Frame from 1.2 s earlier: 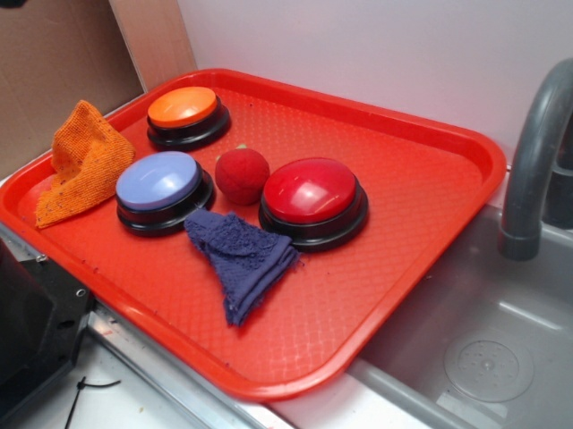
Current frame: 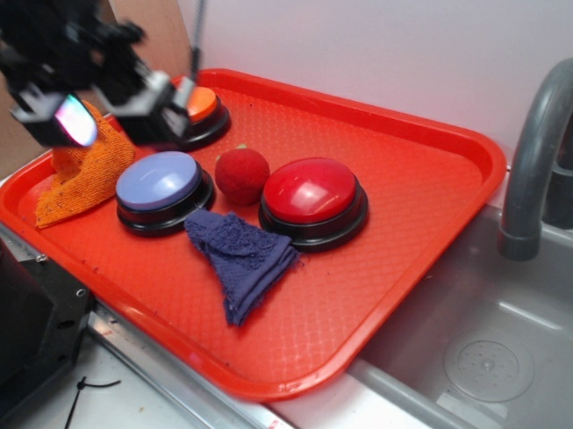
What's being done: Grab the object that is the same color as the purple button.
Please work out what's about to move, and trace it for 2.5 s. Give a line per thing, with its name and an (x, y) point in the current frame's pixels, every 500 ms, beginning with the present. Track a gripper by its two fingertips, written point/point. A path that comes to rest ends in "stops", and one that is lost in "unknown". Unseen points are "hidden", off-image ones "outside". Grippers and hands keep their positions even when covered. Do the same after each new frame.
robot's right gripper: (90, 139)/(163, 134) (199, 232)/(276, 225) (233, 275)/(308, 275) (241, 273)/(295, 274) (241, 263)/(279, 263) (232, 246)/(257, 248)

